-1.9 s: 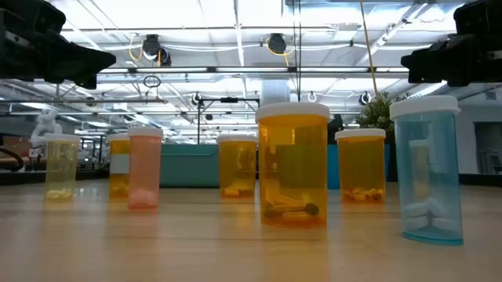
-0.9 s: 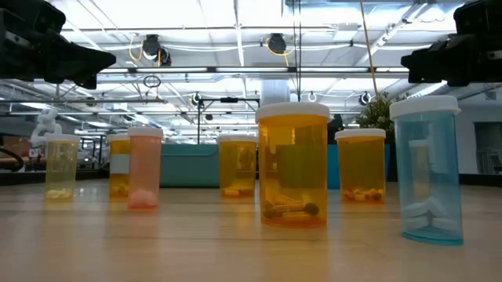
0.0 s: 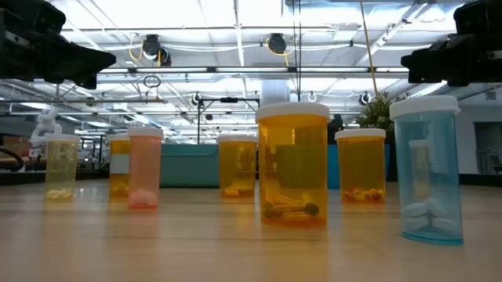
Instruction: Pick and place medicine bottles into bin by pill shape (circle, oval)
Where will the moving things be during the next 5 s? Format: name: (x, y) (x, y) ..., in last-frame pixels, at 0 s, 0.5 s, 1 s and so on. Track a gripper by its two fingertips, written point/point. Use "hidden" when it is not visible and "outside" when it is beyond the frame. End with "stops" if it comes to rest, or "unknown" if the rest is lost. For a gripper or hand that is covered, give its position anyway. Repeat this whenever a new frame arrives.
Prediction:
robot's left gripper: (114, 62)/(111, 60) (114, 62)/(111, 60) (114, 62)/(111, 60) (114, 61)/(111, 60) (114, 61)/(111, 60) (114, 61)/(111, 60) (112, 17)/(110, 14) outside outside outside (164, 1)/outside
robot's right gripper: (407, 75)/(407, 75) (407, 75)/(407, 75) (407, 75)/(407, 75) (407, 75)/(407, 75) (407, 74)/(407, 74) (407, 74)/(407, 74) (407, 74)/(407, 74) (407, 75)/(407, 75) (404, 71)/(404, 71) (388, 5)/(388, 5) (344, 15)/(344, 15)

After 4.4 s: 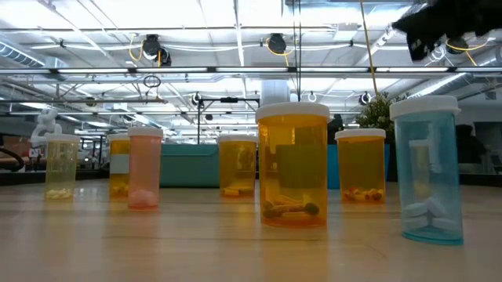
orange pill bottle with white label: (125, 166) (125, 166) (125, 166) (125, 166) (125, 166) (125, 166) (126, 166) (127, 166) (132, 154) (145, 122) (158, 94)
robot's left gripper: outside outside (159, 30)/(158, 27) (160, 64)/(144, 51) (153, 102)/(129, 99) (151, 135)/(125, 142) (150, 142)/(130, 148) (148, 146)/(131, 152) (145, 150)/(131, 155) (156, 134)/(141, 137) (172, 82)/(159, 79)
robot's right gripper: (394, 17)/(394, 17) (351, 5)/(351, 5) (331, 40)/(331, 40) (341, 52)/(341, 52) (342, 46)/(342, 46) stops

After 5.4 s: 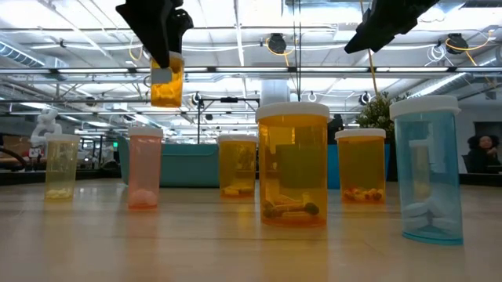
orange pill bottle with white label: (167, 79) (167, 78) (180, 90) (164, 136) (163, 156) (161, 164) stops
robot's left gripper: (177, 73)/(165, 70) (176, 67)/(168, 64) (183, 85)/(181, 85) (169, 128)/(167, 132) (165, 149)/(165, 154) (165, 152)/(165, 160) (169, 136)/(170, 143) (170, 96)/(174, 98) (171, 86)/(171, 88) stops
robot's right gripper: (346, 50)/(346, 50) (345, 49)/(345, 49) (346, 50)/(346, 50) (351, 53)/(351, 53) (336, 42)/(336, 42) (323, 37)/(323, 37) (323, 38)/(323, 38) (310, 59)/(310, 60) (269, 54)/(267, 65) (231, 99)/(234, 108) (225, 139)/(231, 144)

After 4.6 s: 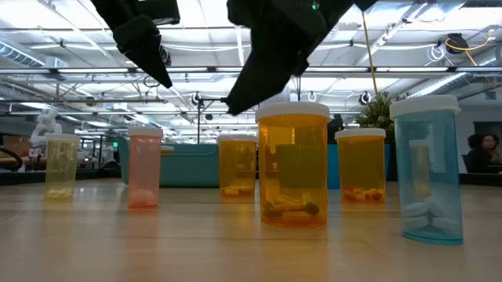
orange pill bottle with pale pills: (237, 166) (237, 166) (237, 166) (231, 155) (209, 111) (209, 123) (209, 135) (200, 136) (198, 152) (196, 158) (197, 163)
robot's left gripper: (170, 87)/(170, 88) (171, 86)/(171, 88) (172, 86)/(171, 88) (175, 84)/(175, 85) (161, 70)/(162, 69) (153, 63)/(152, 60) (156, 61)/(155, 57) (160, 57)/(159, 54) (168, 52)/(167, 49) stops
robot's right gripper: (228, 111)/(231, 118) (226, 143)/(231, 147) (227, 143)/(232, 148) (226, 142)/(230, 146) (195, 72)/(204, 85) (209, 91)/(219, 99) (206, 113)/(216, 120) (192, 117)/(203, 124) (191, 137)/(202, 142) (188, 141)/(199, 145) (187, 140)/(199, 144)

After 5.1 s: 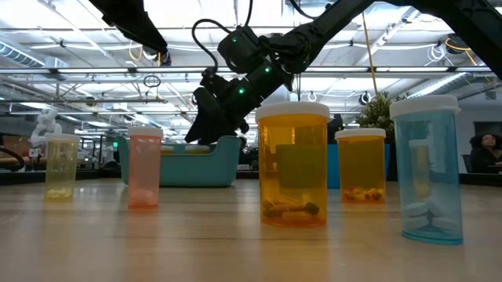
orange pill bottle with pale pills: (197, 164) (198, 164) (199, 164) (198, 164) (194, 164) (189, 164) stops
robot's left gripper: (167, 53)/(166, 49) (165, 54)/(164, 51) (164, 53)/(163, 49) (165, 52)/(164, 48) (165, 52)/(164, 48) (165, 52)/(164, 48) (168, 49)/(166, 43) (193, 51)/(191, 46) (204, 47)/(201, 42) stops
robot's right gripper: (187, 141)/(200, 144) (193, 121)/(205, 126) (209, 137)/(216, 138) (205, 147)/(209, 146) (201, 153)/(204, 154) (218, 107)/(221, 109) (311, 69)/(309, 76) (347, 89)/(336, 103) (363, 83)/(343, 107) (353, 106)/(335, 126) (363, 141)/(342, 153)

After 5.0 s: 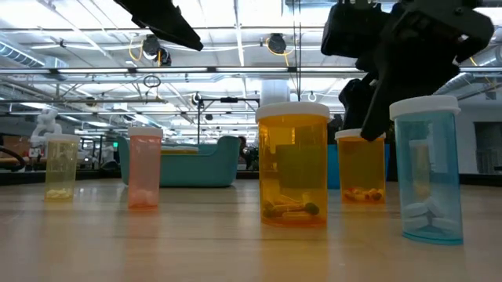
orange pill bottle with two-tone capsules: (361, 166) (358, 166) (339, 136) (291, 99) (243, 61) (221, 89) (214, 123) (214, 143) (213, 162) stops
robot's left gripper: (203, 49)/(199, 44) (203, 48)/(200, 43) (202, 49)/(200, 42) (185, 56)/(180, 48) (163, 50)/(159, 43) (163, 50)/(158, 45) (167, 52)/(163, 50) (168, 52)/(164, 49) (168, 52)/(164, 49) (168, 52)/(164, 49) (169, 48)/(164, 40)
robot's right gripper: (363, 141)/(342, 153) (362, 147)/(346, 154) (338, 111)/(325, 123) (285, 67)/(284, 83) (240, 37)/(244, 51) (211, 70)/(220, 79) (211, 117)/(221, 123) (211, 131)/(221, 136) (210, 148)/(221, 153) (205, 142)/(217, 147) (212, 74)/(220, 86)

